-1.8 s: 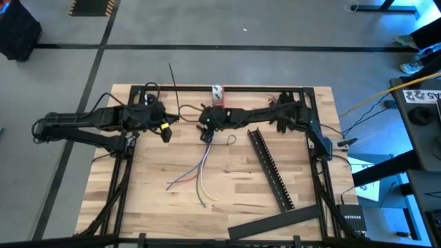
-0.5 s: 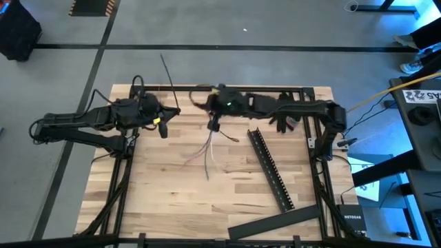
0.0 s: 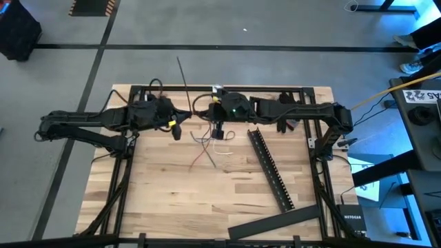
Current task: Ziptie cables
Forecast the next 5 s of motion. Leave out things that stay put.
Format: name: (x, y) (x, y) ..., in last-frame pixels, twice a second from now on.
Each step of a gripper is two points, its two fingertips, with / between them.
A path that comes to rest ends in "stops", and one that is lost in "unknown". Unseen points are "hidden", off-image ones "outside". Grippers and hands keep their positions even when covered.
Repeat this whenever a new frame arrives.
multicolored cable bundle: (209, 141) (209, 145) (210, 149) (216, 154) (221, 159) (222, 160) (222, 158) (220, 156) (215, 152) (211, 149) (209, 148)
black zip tie: (185, 87) (189, 90) (192, 96) (190, 115) (188, 133) (193, 134) (199, 132) (206, 125) (212, 110) (217, 100) (218, 102)
robot's left gripper: (191, 114)/(191, 114) (198, 115)/(198, 115) (197, 117)/(197, 117) (179, 142)/(179, 142) (172, 148)/(173, 151) (181, 144)/(183, 149) (184, 145)/(184, 146) (194, 123)/(195, 123) (202, 113)/(202, 113) (209, 116)/(209, 116) (208, 117)/(208, 118)
robot's right gripper: (202, 114)/(202, 113) (203, 118)/(203, 117) (207, 125)/(207, 125) (219, 139)/(219, 138) (219, 148)/(219, 148) (218, 146)/(219, 146) (219, 145)/(219, 145) (216, 135)/(216, 135) (208, 121)/(208, 121) (206, 126)/(206, 125) (205, 128)/(205, 127)

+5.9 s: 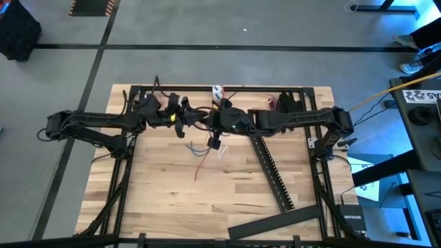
multicolored cable bundle: (207, 146) (205, 139) (208, 143) (220, 147) (222, 150) (224, 152) (225, 153) (225, 152) (223, 148) (220, 145) (217, 145)
black zip tie: (220, 105) (215, 95) (219, 105) (216, 122) stops
black zip tie: (214, 143) (214, 143) (214, 143) (214, 143) (211, 142) (208, 142) (207, 142) (202, 135) (200, 116) (206, 102) (211, 101)
robot's left gripper: (208, 115)/(208, 115) (203, 110)/(203, 110) (203, 116)/(203, 116) (188, 125)/(188, 125) (177, 143)/(177, 143) (176, 147)/(176, 150) (181, 146)/(181, 151) (184, 148)/(184, 149) (197, 123)/(197, 123) (206, 106)/(206, 106) (210, 109)/(210, 109)
robot's right gripper: (202, 120)/(202, 120) (200, 116)/(200, 116) (199, 120)/(199, 120) (216, 127)/(216, 127) (221, 141)/(221, 141) (219, 142)/(219, 141) (219, 142)/(219, 142) (219, 141)/(220, 141) (225, 129)/(225, 128) (214, 126)/(214, 126) (213, 125)/(213, 125)

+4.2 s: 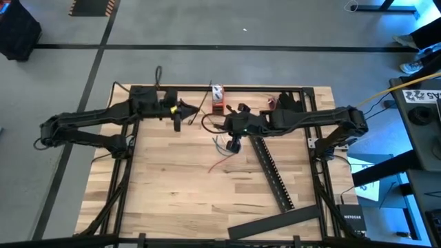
multicolored cable bundle: (223, 146) (218, 145) (216, 145) (216, 147) (215, 152) (214, 158) stops
black zip tie: (200, 106) (209, 99) (212, 103) (222, 107) (220, 116) (210, 134) (212, 132) (213, 132) (213, 132) (213, 134) (213, 137)
robot's left gripper: (200, 111)/(200, 111) (208, 103)/(208, 103) (211, 109)/(211, 109) (218, 116)/(218, 116) (216, 121)/(216, 121) (210, 132)/(210, 132) (211, 135)/(211, 135) (212, 134)/(212, 134) (212, 136)/(212, 136) (212, 136)/(212, 137) (201, 143)/(201, 148)
robot's right gripper: (223, 128)/(223, 128) (214, 126)/(214, 125) (211, 126)/(211, 126) (207, 129)/(207, 128) (206, 134)/(207, 132) (206, 139)/(209, 132) (212, 140)/(215, 133) (215, 148)/(218, 142) (211, 132)/(214, 128) (211, 133)/(211, 133) (212, 135)/(212, 135)

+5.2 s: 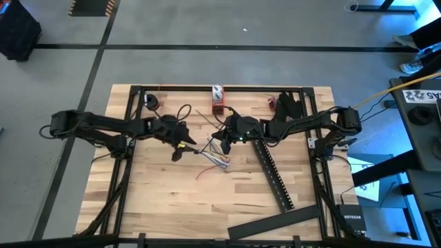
black zip tie: (212, 138) (212, 138) (212, 138) (212, 134) (212, 131) (212, 130) (212, 130) (210, 127) (210, 127) (210, 130) (209, 136)
robot's left gripper: (196, 145)/(195, 151) (197, 145)/(196, 153) (200, 149)/(199, 155) (185, 144)/(185, 146) (186, 141)/(187, 148) (201, 131)/(202, 139) (205, 139)/(206, 143) (206, 146)/(206, 146) (206, 148)/(206, 149) (206, 146)/(207, 151) (190, 138)/(191, 145)
robot's right gripper: (212, 135)/(212, 135) (212, 135)/(212, 135) (212, 135)/(212, 135) (211, 133)/(211, 133) (209, 129)/(209, 129) (209, 129)/(209, 129) (209, 127)/(209, 127) (208, 120)/(208, 120) (209, 115)/(209, 115) (209, 121)/(209, 121) (211, 127)/(211, 126)

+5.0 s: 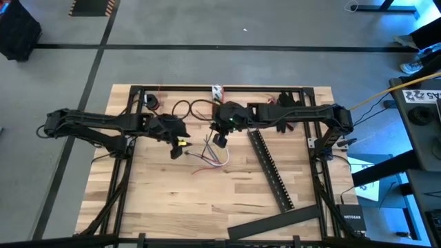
multicolored cable bundle: (209, 155) (209, 155) (209, 157) (208, 165) stops
black zip tie: (213, 122) (213, 122) (213, 122) (213, 122) (213, 122) (216, 121) (199, 107) (185, 97) (185, 99) (185, 101) (179, 107)
black zip tie: (209, 136) (213, 135) (202, 150) (198, 198) (197, 208) stops
robot's left gripper: (190, 138)/(191, 145) (181, 138)/(182, 144) (183, 132)/(184, 138) (183, 132)/(184, 137) (182, 132)/(184, 136) (182, 131)/(184, 135) (183, 118)/(185, 123) (182, 103)/(182, 107) (185, 97)/(184, 102) (185, 98)/(185, 99) (180, 100)/(180, 100)
robot's right gripper: (211, 127)/(211, 126) (220, 121)/(225, 113) (228, 104)/(232, 95) (218, 125)/(221, 118) (223, 134)/(224, 129) (225, 134)/(225, 134) (209, 123)/(209, 123) (193, 114)/(193, 114) (192, 115)/(192, 115) (191, 114)/(191, 114) (203, 119)/(205, 112)

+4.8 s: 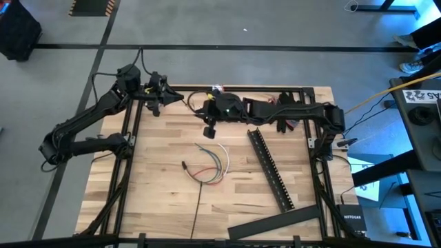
black zip tie: (185, 103) (170, 114) (165, 128) (166, 133) (167, 136) (169, 140) (175, 149) (179, 152) hidden hidden hidden
robot's left gripper: (184, 98)/(184, 98) (175, 116)/(175, 116) (168, 136)/(168, 136) (169, 142)/(169, 142) (171, 143)/(171, 143) (171, 146)/(171, 146) (178, 153)/(178, 153) (186, 163)/(186, 163) (187, 170)/(187, 170) stops
robot's right gripper: (195, 114)/(196, 111) (203, 140)/(205, 132) (193, 168)/(193, 159) (189, 176)/(192, 168) (197, 176)/(199, 172) (198, 167)/(198, 166) (192, 166)/(193, 166) (189, 164)/(189, 163) (186, 174)/(187, 170) (183, 176)/(185, 166) (182, 174)/(184, 170)

